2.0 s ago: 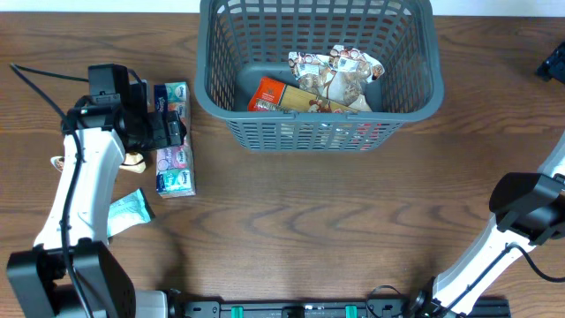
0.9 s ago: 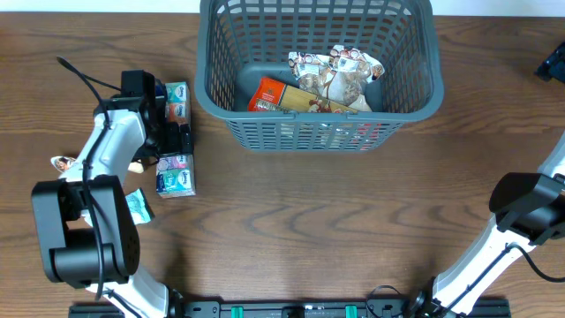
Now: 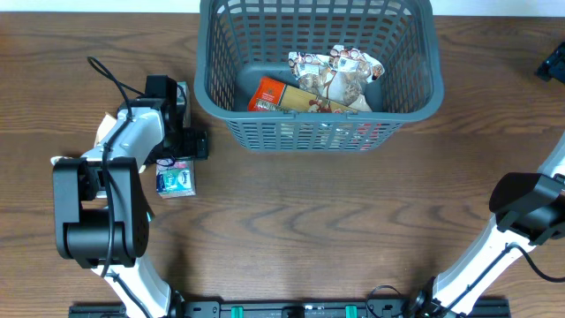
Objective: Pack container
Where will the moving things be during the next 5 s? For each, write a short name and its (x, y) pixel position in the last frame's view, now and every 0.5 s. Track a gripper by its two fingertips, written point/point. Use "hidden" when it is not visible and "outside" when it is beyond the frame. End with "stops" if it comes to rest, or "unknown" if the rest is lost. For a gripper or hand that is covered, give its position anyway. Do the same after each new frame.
Kleenex tissue multipack: (174, 140) (176, 133) (117, 79) (181, 66) (246, 52) (285, 46) (284, 50) (288, 59) (294, 68) stops
robot's left gripper: (163, 155)/(202, 152) (177, 148)/(184, 148) (123, 97)/(132, 94) (156, 11)/(168, 11) (278, 25)/(287, 30) (293, 55)/(300, 58) (290, 65)/(299, 68) (278, 70)/(295, 76) (269, 61)/(305, 74) outside (16, 50)/(90, 27)

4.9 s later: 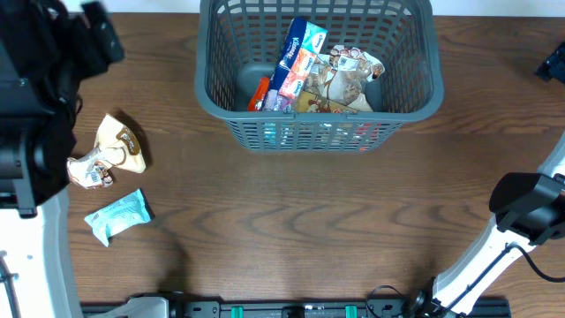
beige and brown snack pouch: (103, 155) (103, 155) (103, 155) (103, 155) (103, 155) (103, 155) (103, 155) (103, 155) (105, 153) (100, 145) (97, 63)
robot's left gripper: (15, 37)/(90, 15) (30, 56)/(96, 30) (74, 131)/(78, 86) (103, 139)/(94, 100) (89, 166)/(71, 133) (103, 190)/(87, 159) (94, 176)/(82, 142) (105, 166)/(93, 131) (107, 162)/(104, 153) (107, 166)/(107, 165) outside

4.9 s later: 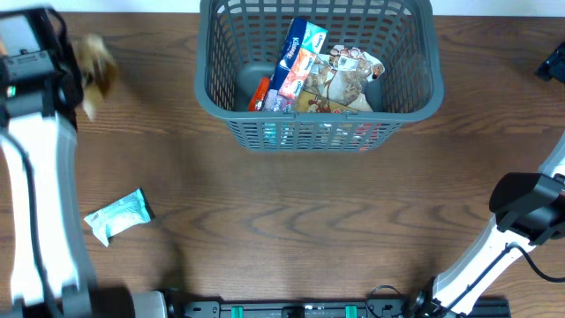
beige and brown snack pouch: (68, 71) (215, 30) (282, 54) (275, 69) (253, 79) (250, 79) stops
robot's left gripper: (48, 36)/(47, 35) outside (293, 17)/(294, 17) (286, 44)/(286, 43) (244, 44)/(268, 37) (235, 39)/(276, 30) outside (13, 159)/(26, 89) (91, 190)/(75, 139) (122, 240)/(99, 205) (126, 247)/(115, 209)

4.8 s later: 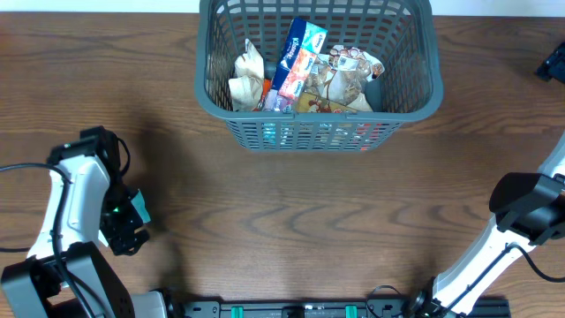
teal wipes packet: (119, 216) (119, 216) (119, 216) (119, 216) (119, 216) (119, 216) (116, 202) (97, 120) (184, 19) (265, 16) (294, 40)
robot's left gripper: (132, 252)/(114, 217) (119, 238)/(116, 197) (106, 238)/(98, 198) (107, 234)/(99, 194) (113, 234)/(106, 196) (114, 233)/(107, 195) (111, 216)/(111, 214) (85, 101)/(85, 98) outside outside (310, 38)/(312, 38)

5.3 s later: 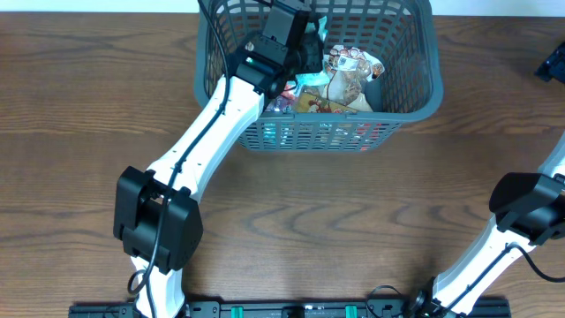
teal wipes packet: (312, 55) (347, 92) stops
robot's left gripper: (310, 42)/(322, 41) (291, 44)/(334, 41) (162, 13)/outside (52, 139)/(116, 109) (53, 170)/(119, 141) (54, 152)/(118, 121) (27, 155)/(90, 129) (102, 162)/(153, 153) (116, 184)/(162, 174) (127, 194)/(170, 183) (127, 195)/(170, 183)

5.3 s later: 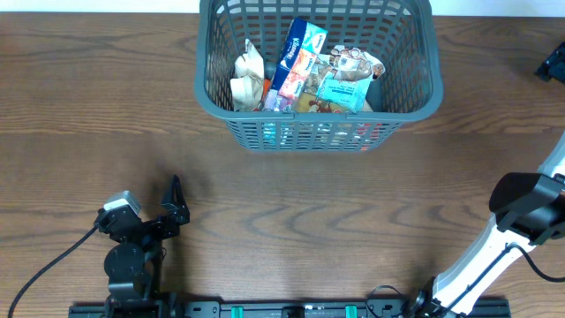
robot's right gripper: (557, 81)/outside (557, 81)/outside (563, 72)/outside outside outside (507, 24)/outside (491, 90)/(562, 105) (473, 139)/(536, 155) (440, 168)/(495, 179) (407, 177)/(455, 181) (399, 182)/(446, 184)

